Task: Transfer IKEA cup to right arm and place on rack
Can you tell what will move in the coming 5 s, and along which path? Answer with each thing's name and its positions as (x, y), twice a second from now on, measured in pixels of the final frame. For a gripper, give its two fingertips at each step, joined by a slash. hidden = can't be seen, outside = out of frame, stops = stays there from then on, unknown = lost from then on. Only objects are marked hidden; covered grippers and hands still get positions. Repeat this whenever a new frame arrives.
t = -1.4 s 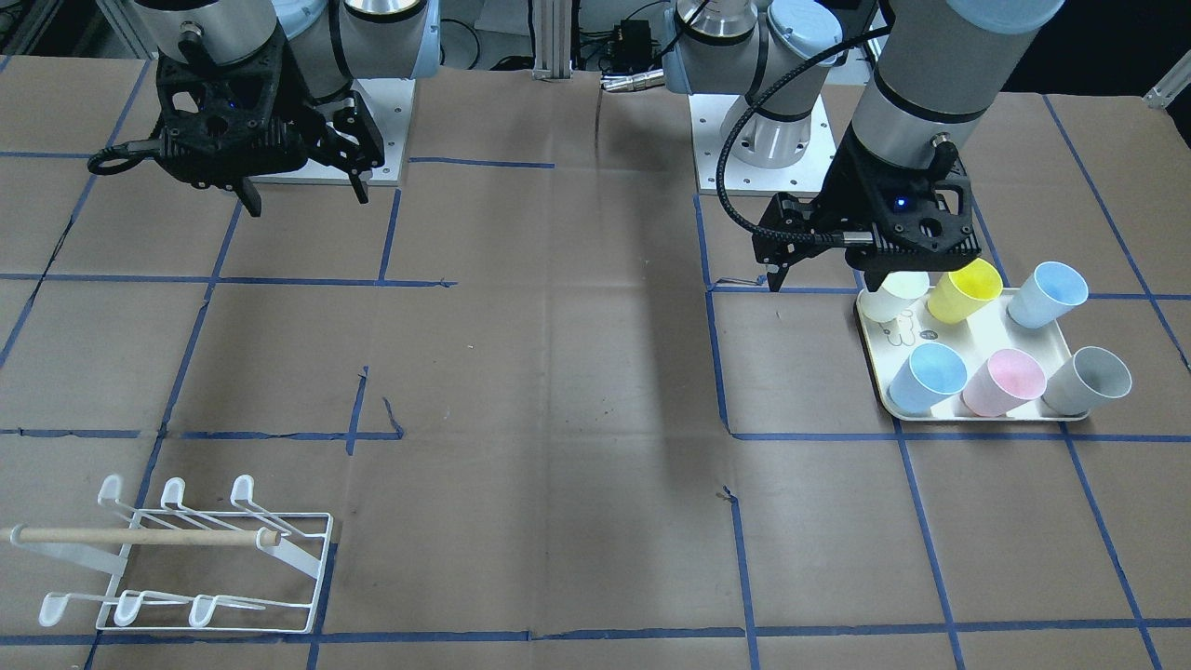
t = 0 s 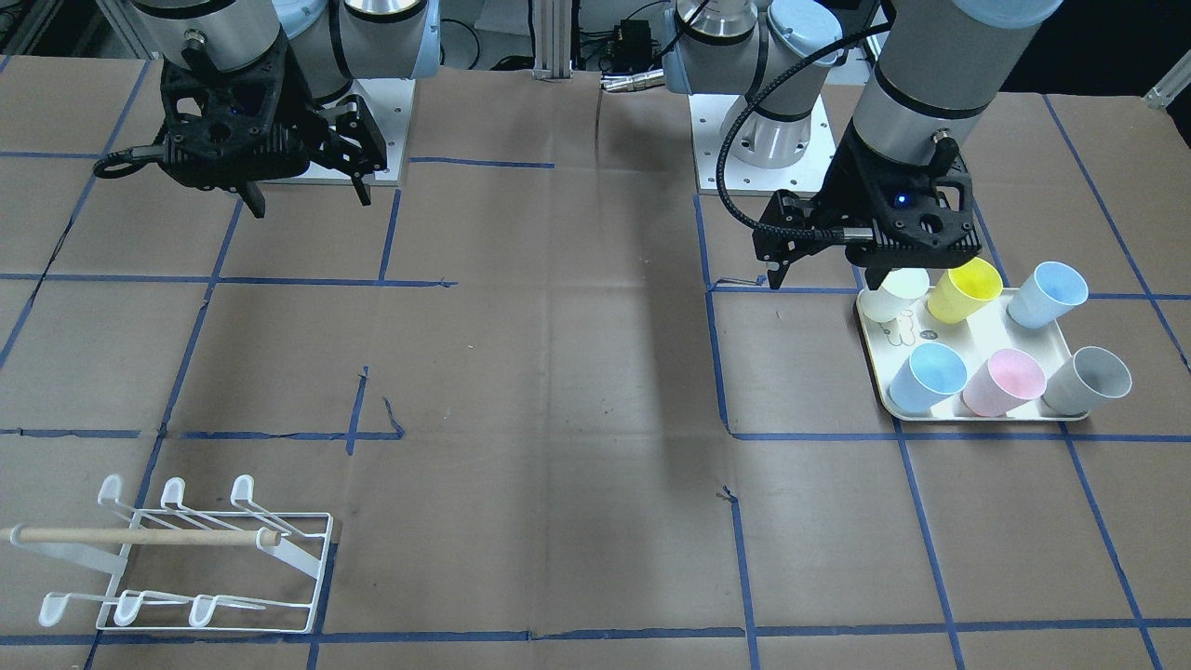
light blue cup: (927, 376) (927, 376) (927, 376) (927, 376) (927, 376) (927, 376) (927, 376) (937, 370) (953, 360) (969, 350) (1032, 352)
robot's left gripper: (866, 283)/(777, 283) (876, 283)/(788, 284) (985, 294)/(900, 297) (1032, 314)/(957, 318) (967, 331)/(902, 334) (947, 348)/(885, 351) (943, 363)/(882, 366) (930, 367)/(886, 369) (909, 368)/(907, 368) (937, 346)/(935, 346) (1015, 322)/(1013, 322)
robot's right gripper: (365, 200)/(269, 212) (365, 200)/(268, 211) (364, 200)/(268, 212) (364, 200)/(268, 212) (365, 200)/(269, 212) (365, 199)/(269, 211) (366, 199)/(270, 211) (366, 199)/(270, 211) (365, 200)/(269, 211) (365, 200)/(269, 212) (388, 209)/(300, 217)

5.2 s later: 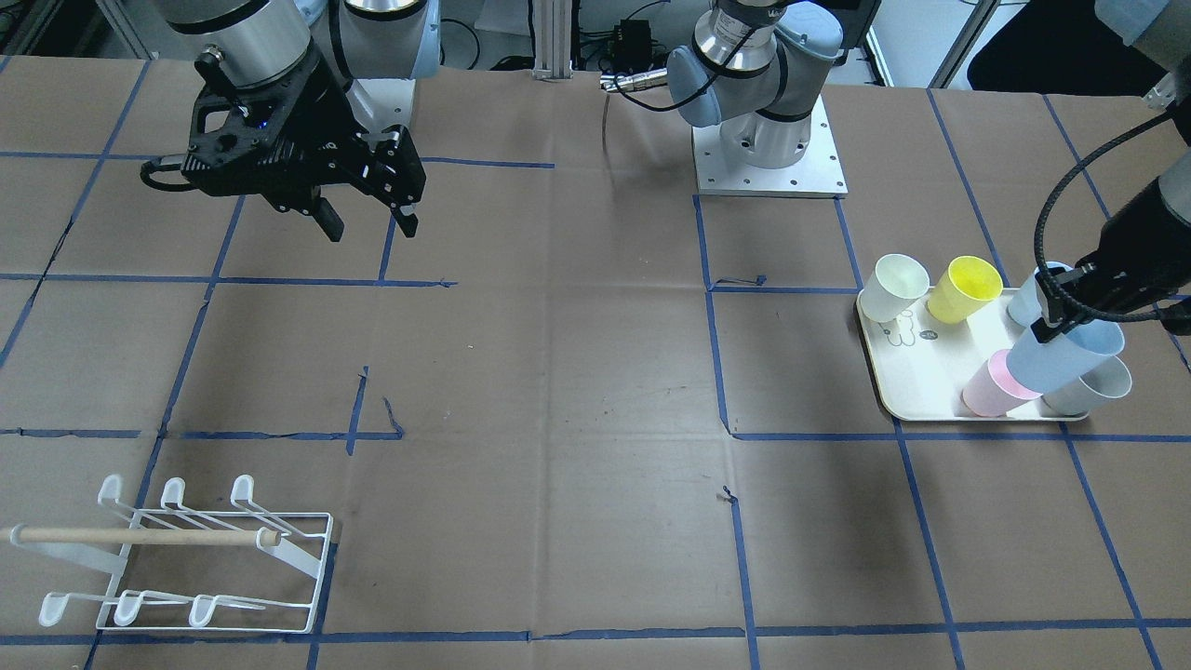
light blue cup: (1063, 354) (1027, 430) (968, 483) (846, 473) (723, 401) (609, 323) (568, 310) stops
robot's left gripper: (1039, 335)/(1037, 335) (1009, 423)/(1007, 422) (915, 453)/(913, 451) (771, 404)/(769, 402) (674, 342)/(673, 339) (607, 284)/(606, 281) (567, 271)/(565, 269) stops
robot's right gripper: (409, 224)/(334, 230) (477, 260)/(422, 271) (507, 200)/(479, 235) (509, 188)/(492, 226) (505, 257)/(492, 288) (485, 274)/(480, 305) (485, 271)/(481, 302) (473, 290)/(471, 315) (499, 304)/(495, 323) (526, 316)/(520, 333) (548, 324)/(538, 341)

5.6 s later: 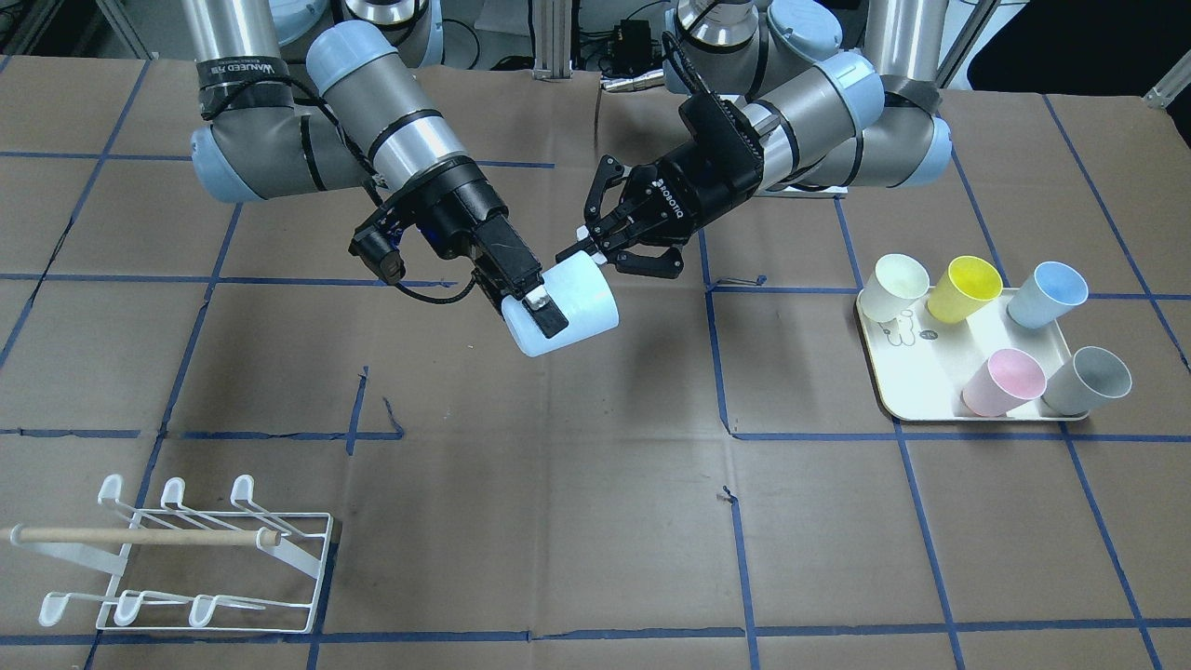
light blue cup: (560, 305) (560, 304) (560, 303) (561, 302) (561, 300) (561, 298) (553, 301) (453, 348) (346, 397) (244, 463) (150, 559)
robot's left gripper: (559, 268)/(558, 266) (559, 268)/(558, 266) (560, 267)/(558, 265) (561, 266)/(558, 261) (577, 282)/(555, 251) (653, 310)/(594, 239) (767, 309)/(694, 241) (865, 366)/(783, 316) (881, 401)/(792, 382) (867, 321)/(777, 318) (868, 262)/(780, 260)
robot's right gripper: (560, 333)/(550, 347) (562, 336)/(553, 349) (568, 338)/(560, 348) (569, 337)/(561, 347) (569, 337)/(561, 347) (570, 337)/(562, 347) (563, 340)/(557, 350) (497, 367)/(497, 377) (371, 412)/(367, 432) (246, 494)/(189, 517) (140, 619)/(57, 627)

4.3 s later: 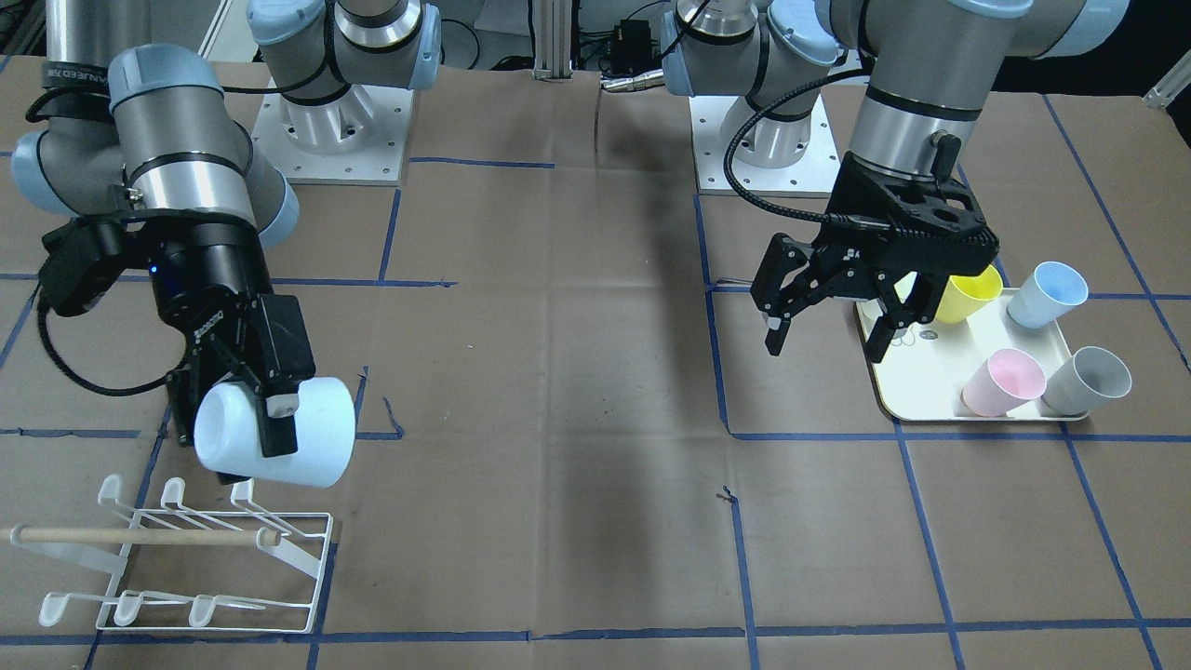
light blue cup: (275, 430) (182, 527) (117, 600) (139, 612) (179, 616) (207, 612) (229, 611) (228, 619) stops
white cup: (893, 289) (893, 289) (893, 289) (893, 289) (893, 289) (893, 289) (893, 289) (893, 289) (892, 289) (890, 290) (937, 289)
robot's left gripper: (868, 356)/(777, 350) (869, 272)/(781, 271) (870, 254)/(782, 252) (946, 248)/(867, 248) (959, 229)/(895, 232) (939, 240)/(879, 243) (909, 266)/(853, 269) (906, 285)/(850, 289) (898, 287)/(852, 289) (872, 284)/(866, 285) (888, 277)/(886, 277)
robot's right gripper: (296, 456)/(261, 482) (166, 580)/(85, 592) (137, 650)/(52, 655) (175, 665)/outside (205, 662)/(129, 668) (218, 648)/(147, 654) (234, 636)/(131, 643) (226, 634)/(118, 642) (244, 578)/(120, 604) (345, 501)/(284, 534) (438, 404)/(440, 435)

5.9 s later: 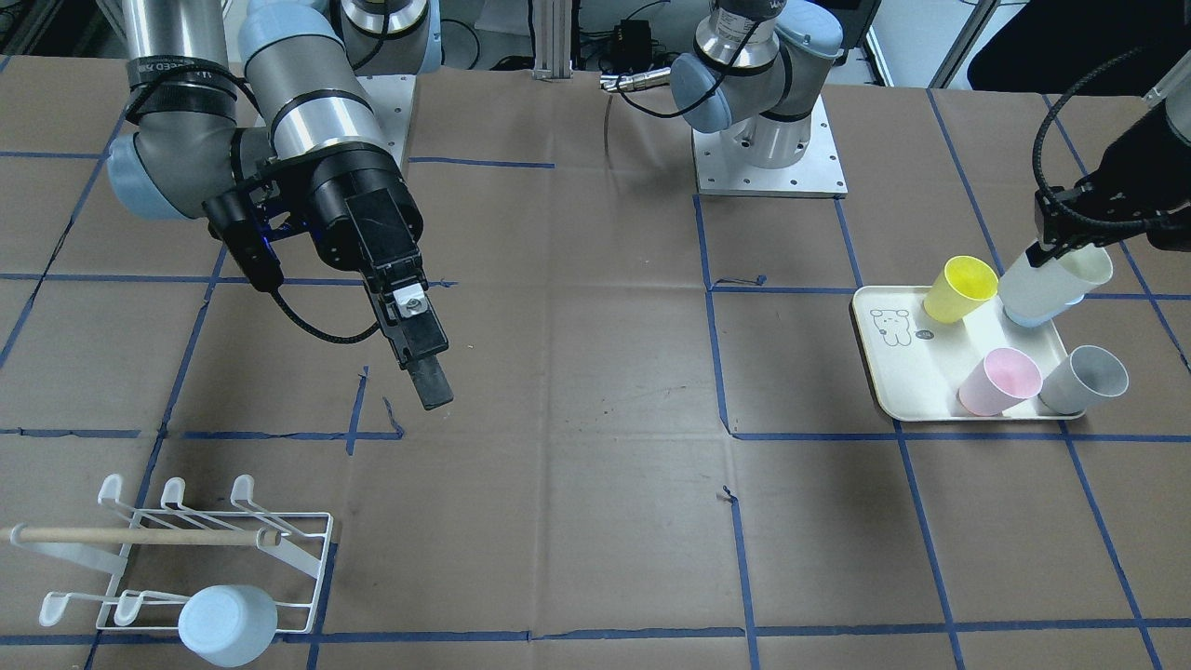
white cup: (1053, 285) (1044, 382) (978, 401) (912, 420) (844, 425) (772, 391) (701, 356) (669, 340) (655, 334) (642, 328) (641, 326)
robot's left gripper: (1033, 262)/(1031, 262) (1033, 358)/(1030, 357) (986, 393)/(983, 391) (888, 384)/(885, 381) (801, 365)/(799, 362) (753, 327)/(751, 324) (690, 310)/(689, 307) (672, 301)/(671, 298) (667, 298)/(666, 295) (648, 289)/(648, 286) (648, 287)/(647, 284)
robot's right gripper: (432, 357)/(442, 404) (439, 353)/(448, 400) (444, 349)/(452, 397) (446, 351)/(453, 398) (453, 367)/(459, 407) (502, 356)/(499, 390) (534, 335)/(525, 363) (523, 334)/(523, 362) (539, 350)/(541, 375) (563, 353)/(566, 372) (581, 354)/(584, 369)

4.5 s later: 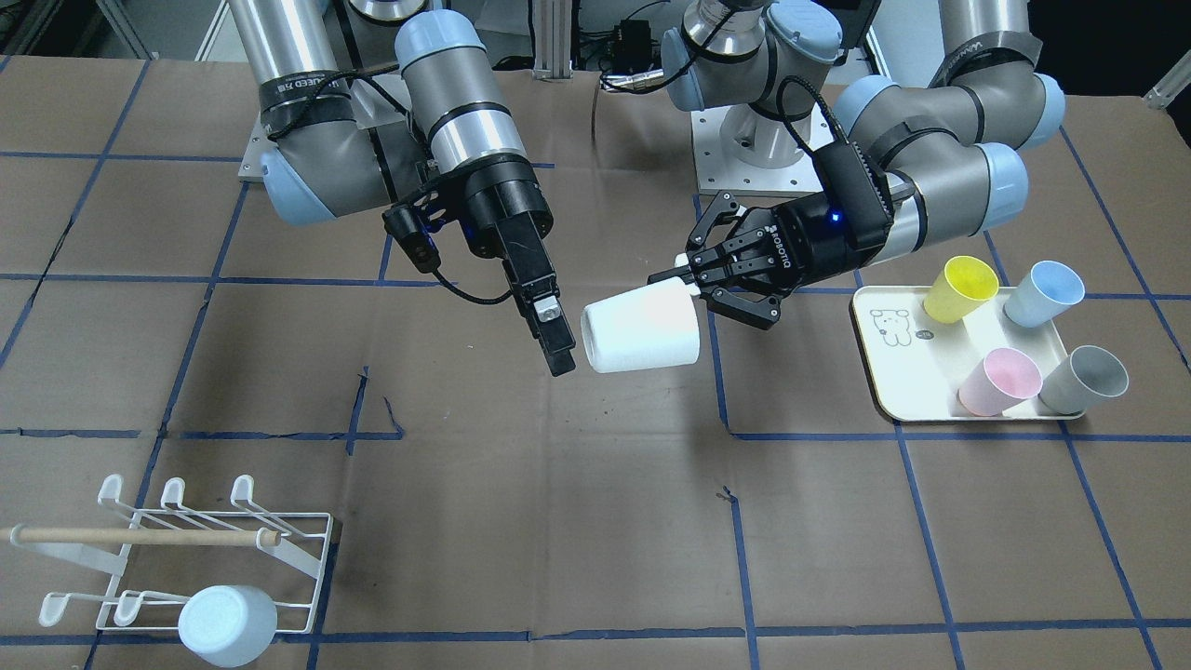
robot's left gripper: (649, 289)/(648, 286) (648, 287)/(647, 284) (648, 286)/(647, 283) (648, 286)/(647, 283) (648, 285)/(647, 282) (648, 285)/(647, 282) (649, 285)/(648, 282) (649, 286)/(648, 283) (649, 285)/(648, 282) (650, 286)/(647, 279) (658, 298)/(644, 258)
robot's right gripper: (562, 353)/(565, 372) (581, 354)/(583, 370) (597, 348)/(599, 362) (614, 341)/(614, 357) (617, 339)/(616, 356) (630, 345)/(625, 358) (636, 346)/(630, 358) (638, 347)/(632, 359) stops

